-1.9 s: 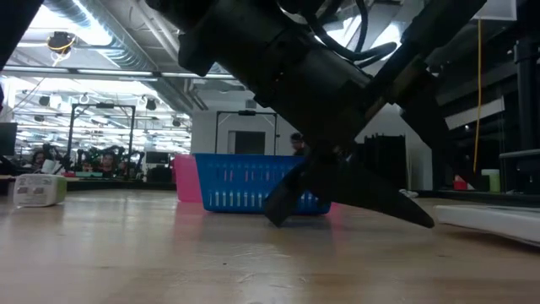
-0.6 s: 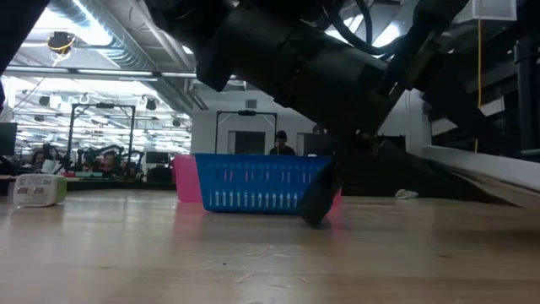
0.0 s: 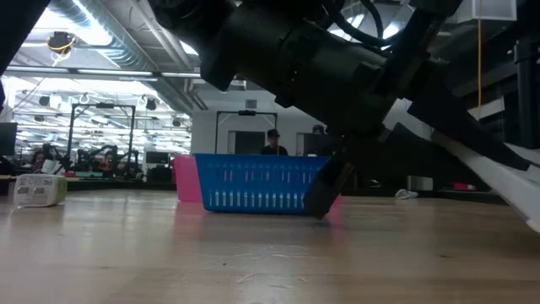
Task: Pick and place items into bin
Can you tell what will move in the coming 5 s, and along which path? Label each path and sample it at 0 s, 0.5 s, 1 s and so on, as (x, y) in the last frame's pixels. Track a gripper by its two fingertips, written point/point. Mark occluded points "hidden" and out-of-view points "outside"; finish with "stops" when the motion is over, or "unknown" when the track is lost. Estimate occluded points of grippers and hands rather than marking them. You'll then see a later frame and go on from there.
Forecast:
flat white and green product box: (513, 177) (523, 93) (436, 75) (347, 62) (297, 86) (275, 119) (268, 139) (266, 152) (264, 165) (267, 187) (268, 198)
robot's left gripper: (512, 179)/(523, 169) outside (420, 1)/outside (308, 50)/(312, 45) (256, 76)/(258, 74) (242, 119)/(244, 118) (246, 124)/(247, 122) (245, 128)/(248, 122) (245, 129)/(250, 123) (255, 97)/(257, 90) (209, 62)/(207, 60)
robot's right gripper: outside outside outside outside outside outside (507, 149)/(507, 149) (508, 149)/(508, 149) (508, 149)/(508, 149) (487, 150)/(487, 150) (400, 129)/(400, 129)

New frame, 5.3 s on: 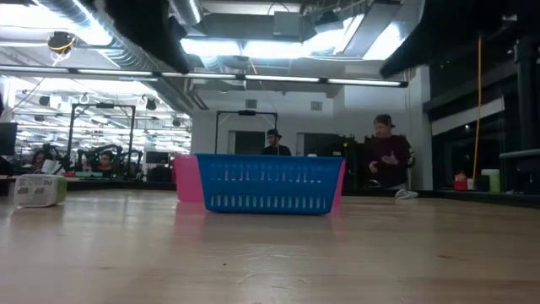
robot's left gripper: (186, 73)/(186, 73) (180, 76)/(180, 76) (181, 81)/(181, 81) (181, 81)/(181, 81) (182, 80)/(182, 80) (182, 80)/(182, 80) (181, 82)/(181, 82) (179, 83)/(179, 83) stops
robot's right gripper: (383, 77)/(383, 77) (382, 90)/(382, 90) (388, 101)/(388, 101) (401, 121)/(401, 121) (401, 130)/(401, 130) (392, 132)/(405, 134) (389, 169)/(413, 171) (388, 183)/(410, 185) (394, 198)/(414, 198) (395, 197)/(408, 198) (402, 199)/(403, 199)

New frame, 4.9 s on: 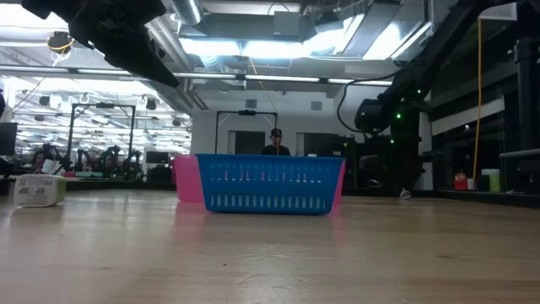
coiled white cable: (405, 194) (404, 185) (393, 161) (375, 129) (356, 97) (343, 90) (332, 90) (300, 97) (267, 120) (259, 141) (260, 153)
robot's right gripper: (399, 198)/(401, 198) (405, 196)/(406, 196) (392, 161)/(392, 161) (363, 129)/(363, 130) (352, 98)/(352, 98) (353, 88)/(353, 88) (343, 90)/(343, 90) (299, 98)/(299, 98) (269, 123)/(269, 123) (263, 148)/(263, 148) (270, 156)/(270, 156)

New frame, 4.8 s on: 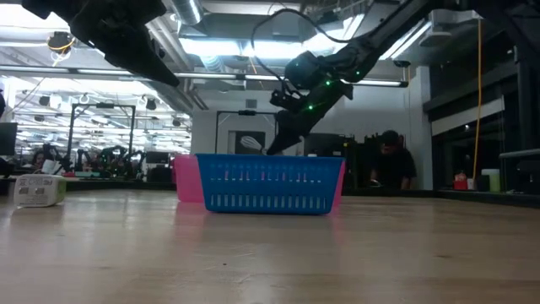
robot's left gripper: (177, 85)/(177, 85) (177, 85)/(177, 85) (177, 85)/(177, 85) (177, 85)/(177, 85) (177, 85)/(177, 85) (166, 98)/(166, 98) (131, 120)/(131, 120) (92, 101)/(92, 101) (67, 107)/(64, 106) (56, 111)/(50, 109) (44, 137)/(28, 143)
robot's right gripper: (268, 152)/(268, 152) (268, 161)/(268, 161) (267, 161)/(268, 161) (267, 158)/(268, 158) (254, 108)/(255, 108) (267, 90)/(267, 90) (305, 102)/(305, 102) (318, 88)/(318, 88) stops

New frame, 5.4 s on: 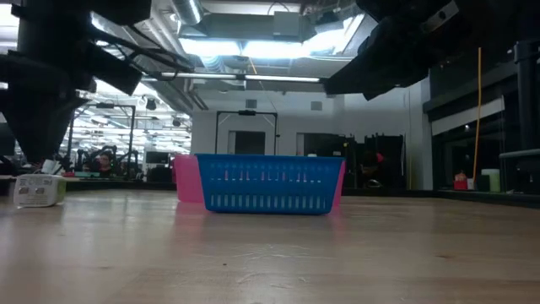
small white and green package: (40, 190) (42, 189) (45, 186) (50, 173) (55, 160) (82, 123) (130, 79) (158, 86) (183, 103) (208, 119) (229, 144)
robot's left gripper: (47, 152)/(31, 162) (42, 170)/(24, 179) (55, 181)/(39, 190) (49, 184)/(38, 189) (46, 181)/(31, 184) (86, 129)/(76, 124) (135, 84)/(123, 72) (162, 78)/(152, 67) (207, 83)/(209, 76) (229, 114)/(234, 112) (224, 140)/(228, 141)
robot's right gripper: (324, 87)/(324, 87) (325, 87)/(325, 87) (324, 85)/(324, 85) (324, 85)/(324, 85) (324, 85)/(324, 85) (324, 85)/(324, 85) (324, 85)/(324, 85) (323, 84)/(323, 84) (310, 71)/(310, 71) (310, 72)/(310, 72) (304, 80)/(304, 80)

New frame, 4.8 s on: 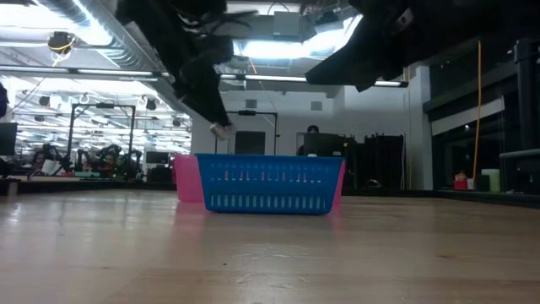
robot's left gripper: (220, 126)/(225, 125) (224, 162)/(228, 165) (227, 169)/(232, 173) (236, 131)/(238, 133) (207, 54)/(207, 54) (163, 61)/(163, 61) (144, 55)/(144, 55) (143, 69)/(143, 69) (148, 85)/(148, 85) stops
robot's right gripper: (306, 78)/(306, 78) (306, 84)/(306, 84) (308, 90)/(308, 90) (308, 90)/(308, 90) (312, 84)/(312, 84) (309, 75)/(309, 75) (293, 71)/(293, 71) (292, 51)/(292, 51) (370, 41)/(370, 41) (413, 89)/(413, 89) (418, 93)/(418, 93)

